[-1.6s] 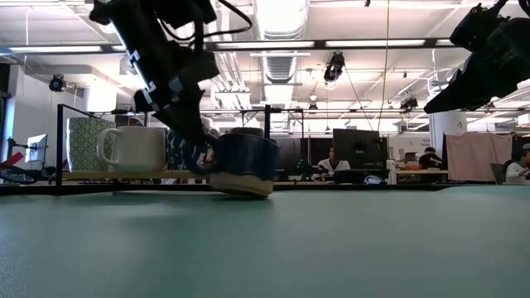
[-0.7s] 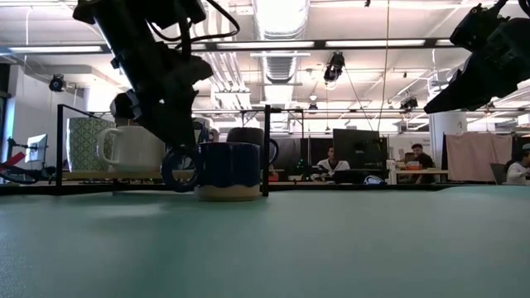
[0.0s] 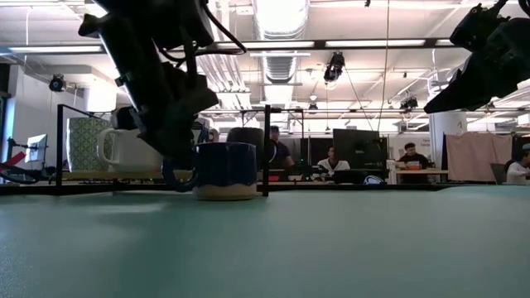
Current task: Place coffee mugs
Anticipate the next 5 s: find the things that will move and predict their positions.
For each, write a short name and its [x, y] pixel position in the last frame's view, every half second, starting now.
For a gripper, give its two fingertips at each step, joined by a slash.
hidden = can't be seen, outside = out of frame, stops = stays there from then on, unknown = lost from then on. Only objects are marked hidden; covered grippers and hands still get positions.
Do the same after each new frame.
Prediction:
navy mug with beige base: [219, 171] [223, 158] [226, 144] [228, 138] [231, 141] [234, 145] [237, 148] stops
robot's left gripper: [186, 168]/[189, 168] [199, 145]/[202, 145] [203, 122]/[206, 122] [207, 116]/[211, 116] [211, 126]/[214, 126] [216, 134]/[219, 134] [219, 136]/[223, 137] [221, 141]/[225, 141] [219, 141]/[225, 142] [214, 134]/[219, 136] [211, 112]/[216, 113]

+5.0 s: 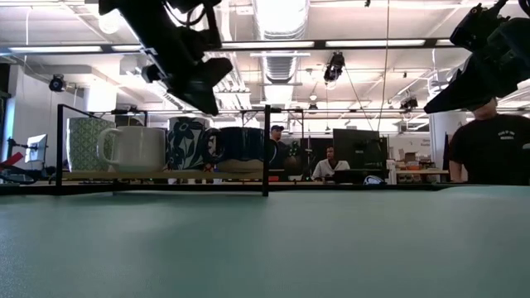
robot's left gripper: [211, 112]/[216, 113] [209, 113]/[212, 113] [187, 112]/[189, 110] [170, 121]/[172, 118] [160, 116]/[161, 114] [149, 104]/[149, 101] [142, 98]/[142, 95] [142, 98]/[142, 95] [143, 102]/[143, 99] stops

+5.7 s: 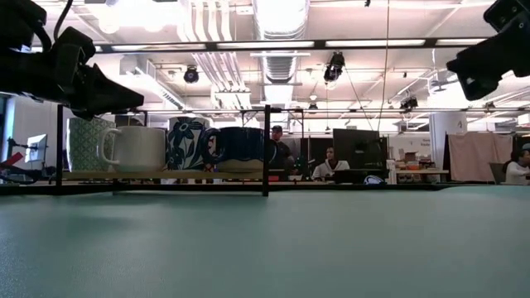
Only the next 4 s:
robot's right gripper: [455, 79]/[448, 84] [459, 95]/[451, 98] [459, 98]/[451, 101] stops

